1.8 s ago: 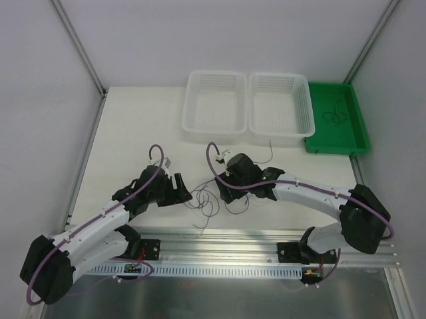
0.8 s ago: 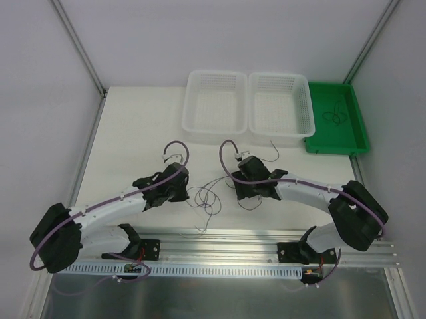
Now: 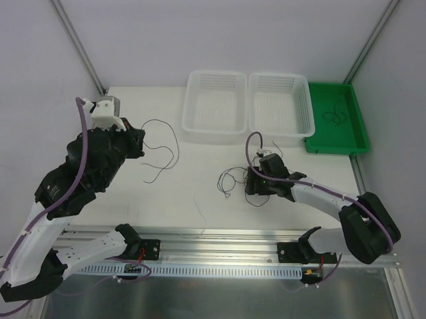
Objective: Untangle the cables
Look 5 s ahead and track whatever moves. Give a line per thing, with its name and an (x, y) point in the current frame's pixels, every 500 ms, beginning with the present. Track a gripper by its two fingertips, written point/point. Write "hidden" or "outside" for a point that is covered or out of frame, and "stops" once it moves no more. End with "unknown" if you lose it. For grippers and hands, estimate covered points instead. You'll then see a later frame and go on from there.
thin brown cable: (162, 150) (184, 132) (207, 99) (213, 106) (214, 114) stops
thin brown cable: (262, 167) (262, 167) (262, 167) (262, 167) (262, 167) (262, 167) (261, 168) (258, 169) (249, 172) (247, 170) (246, 167)
thin black cable: (256, 186) (256, 186) (256, 186) (256, 186) (256, 186) (256, 186) (256, 186) (252, 188) (243, 196) (242, 194) (244, 189)
thin purple cable: (234, 181) (234, 181) (234, 181) (234, 181) (234, 181) (234, 181) (235, 182) (238, 187) (234, 196) (235, 195) (239, 190)
thin purple cable: (250, 178) (250, 178) (250, 178) (250, 178) (250, 178) (250, 178) (249, 179) (246, 183) (238, 192) (239, 192) (242, 187)
robot's left gripper: (144, 130)/(145, 130) (176, 111)/(177, 111) (202, 66)/(203, 66) (201, 93)/(212, 95) (209, 117)/(229, 126) (228, 159)/(238, 172) (240, 165)/(244, 173) (232, 176)/(232, 177) (220, 195)/(221, 195) (223, 197)/(224, 197) (221, 192)/(221, 192)
robot's right gripper: (245, 190)/(258, 190) (251, 186)/(265, 182) (267, 190)/(290, 185) (267, 193)/(289, 187) (267, 192)/(290, 189) (263, 198)/(285, 193) (262, 199)/(284, 194) (257, 192)/(278, 188) (243, 182)/(261, 184) (237, 187)/(247, 189) (247, 181)/(247, 181)

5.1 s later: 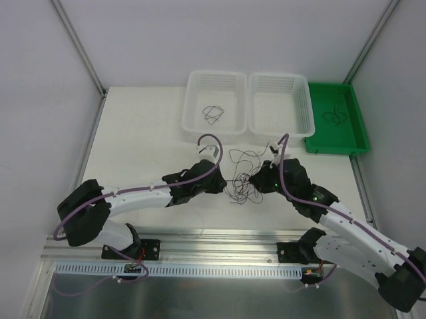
thin brown cable: (246, 166) (244, 167) (241, 169) (240, 168) (243, 166) (242, 165) (234, 167) (233, 170) (234, 171) (278, 155) (278, 162)
thin black cable: (245, 188) (243, 191) (238, 194) (236, 195) (232, 194) (217, 198) (206, 205) (204, 205) (203, 205) (193, 183) (192, 182)
thin purple cable: (240, 189) (236, 190) (232, 193) (231, 196) (228, 192) (209, 186) (195, 190) (193, 193) (191, 193) (171, 186) (165, 185)
thin purple cable: (243, 186) (241, 187) (236, 191) (235, 193) (237, 190) (223, 188) (203, 193) (202, 195) (201, 195) (181, 183) (176, 179)
thin white cable: (195, 218) (195, 218) (195, 218) (195, 218) (195, 218) (192, 220) (190, 221) (190, 221) (190, 221) (180, 225) (178, 226)
robot's left gripper: (223, 183)/(223, 183) (203, 184)/(217, 185) (216, 185)/(229, 185) (232, 187)/(237, 187) (226, 182)/(226, 182) (195, 176)/(196, 176) (180, 180)/(181, 180) (179, 184)/(180, 184) (173, 183)/(174, 183) (151, 181)/(152, 181) (147, 183)/(151, 181)
robot's right gripper: (251, 178)/(252, 178) (253, 179)/(253, 179) (243, 182)/(243, 182) (238, 185)/(238, 185) (245, 179)/(246, 179) (258, 183)/(262, 183) (256, 180)/(268, 177) (233, 183)/(246, 183) (233, 186)/(233, 186) (295, 149)/(295, 149) (298, 152)/(298, 152)

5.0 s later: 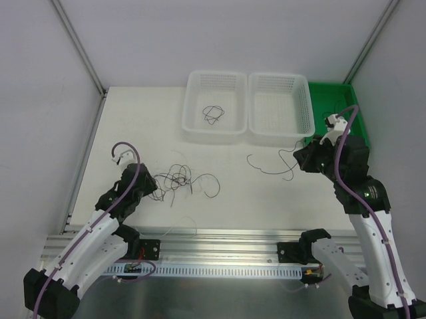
thin brown cable: (277, 163) (266, 136) (239, 90) (221, 102) (208, 109) stops
thin black cable: (192, 183) (192, 183) (192, 183) (192, 183) (192, 183) (192, 183) (192, 183) (192, 183) (191, 182) (191, 176) (200, 173)
thin purple cable: (165, 185) (162, 185) (162, 185) (162, 185) (162, 185) (162, 185) (162, 185) (161, 185) (161, 185) (167, 185) (183, 187)
thin purple cable: (176, 179) (175, 180) (175, 180) (175, 180) (175, 180) (175, 180) (175, 180) (174, 180) (173, 180) (176, 180) (185, 182)
thin white cable: (178, 226) (178, 226) (178, 226) (178, 226) (178, 226) (178, 226) (178, 226) (181, 224) (186, 222) (228, 185) (254, 173)
robot's left gripper: (147, 182)/(153, 180) (154, 169)/(177, 167) (144, 179)/(168, 179) (141, 178)/(165, 177) (139, 178)/(164, 177) (139, 178)/(163, 176) (129, 176)/(154, 172) (121, 177)/(146, 170) (119, 177)/(144, 169) (119, 177)/(144, 169) (141, 179)/(164, 176)
robot's right gripper: (295, 153)/(295, 153) (276, 126)/(276, 126) (255, 64)/(255, 64) (226, 78)/(234, 77) (220, 105)/(236, 102) (203, 193)/(213, 184) (192, 221)/(198, 210) (189, 221)/(194, 211) (193, 215)/(193, 215) (247, 175)/(247, 175) (283, 167)/(283, 167)

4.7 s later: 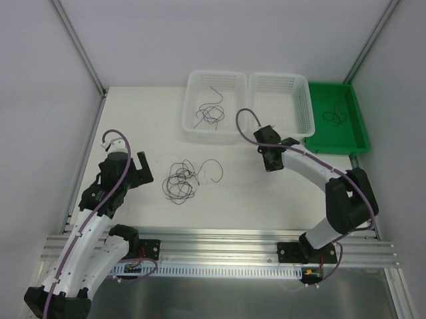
thin black cable: (197, 173) (202, 173) (203, 173) (187, 170) (169, 171) (170, 176) (174, 180) (176, 182) (183, 179) (200, 174) (247, 166)
thin purple cable: (178, 185) (186, 188) (188, 189) (178, 186) (172, 185) (176, 188) (180, 193) (183, 195) (187, 191) (188, 189) (182, 199)
thin purple cable: (181, 181) (188, 184) (190, 185) (180, 184) (177, 184) (180, 187) (185, 192) (187, 194) (194, 188) (200, 183) (198, 190)
thin white cable: (251, 171) (257, 175) (258, 176) (253, 179) (244, 182) (248, 170) (257, 161) (260, 159) (259, 159) (256, 161) (249, 167)
robot's left gripper: (124, 177)/(149, 171) (158, 182)/(180, 180) (176, 178)/(194, 177) (176, 177)/(176, 177) (149, 183)/(150, 183) (159, 188)/(159, 187) (168, 193)/(169, 193) (173, 195)/(173, 195) stops
robot's right gripper: (276, 167)/(276, 167) (277, 172)/(277, 172) (272, 173)/(272, 173) (278, 174)/(278, 174) (291, 172)/(291, 172) (251, 180)/(264, 177) (202, 182)/(210, 178) (192, 190)/(199, 186) (190, 189)/(193, 187) (231, 162)/(231, 162) (303, 151)/(303, 151)

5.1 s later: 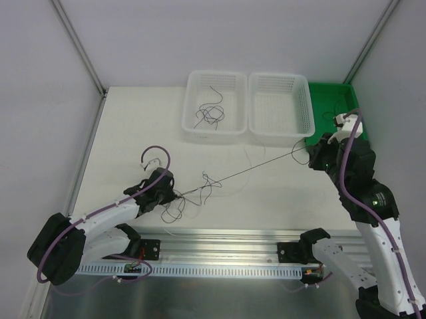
thin black cable: (256, 166) (358, 130) (304, 157) (329, 119) (335, 114) (337, 110) (332, 117) (326, 121) stops
thin purple cable: (183, 200) (170, 202) stops
thin purple cable: (199, 191) (190, 197) stops
robot's left gripper: (173, 194)/(173, 193) (162, 189)/(162, 189) (159, 173)/(181, 169) (150, 169)/(174, 170) (140, 176)/(165, 176) (139, 176)/(164, 176) stops
robot's right gripper: (312, 147)/(312, 147) (367, 108)/(367, 108) (336, 121)/(336, 121) (353, 81)/(353, 81) (382, 63)/(382, 63) (368, 69)/(368, 69) (342, 108)/(344, 109) (328, 102)/(347, 113) (241, 149)/(262, 147) (203, 184)/(216, 178) (201, 188)/(208, 184)

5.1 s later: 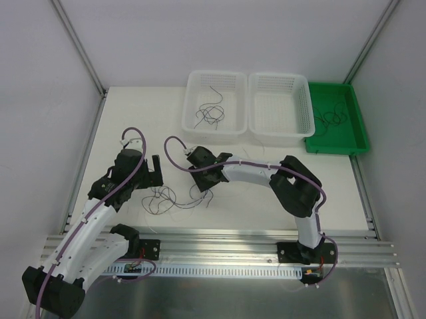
thin purple cable: (170, 199) (175, 199) (193, 196) (210, 191) (217, 188) (212, 188) (206, 188) (183, 175) (189, 176) (189, 177) (191, 181)
thin purple cable: (190, 196) (196, 195) (211, 192) (222, 188) (230, 185) (234, 183) (238, 181) (237, 183) stops
thin white cable: (251, 165) (251, 165) (248, 171) (243, 179) (239, 187) (235, 195) (231, 203) (225, 203) (223, 203) (221, 205) (220, 205)
robot's left gripper: (137, 178)/(161, 176) (137, 179)/(162, 176) (150, 182)/(172, 177) (181, 193)/(199, 186) (200, 203)/(214, 200) (211, 201)/(212, 201) (169, 172)/(169, 172) (126, 148)/(127, 148) (150, 155)/(151, 155) (149, 156)/(149, 156) (152, 160)/(162, 159)
robot's right gripper: (201, 189)/(207, 185) (211, 185)/(211, 185) (233, 156)/(233, 156) (234, 164)/(234, 164) (237, 167)/(237, 167) (243, 167)/(243, 167) (278, 168)/(278, 168) (270, 177)/(274, 176) (224, 181)/(238, 171) (195, 185)/(204, 177) (194, 179)/(194, 179)

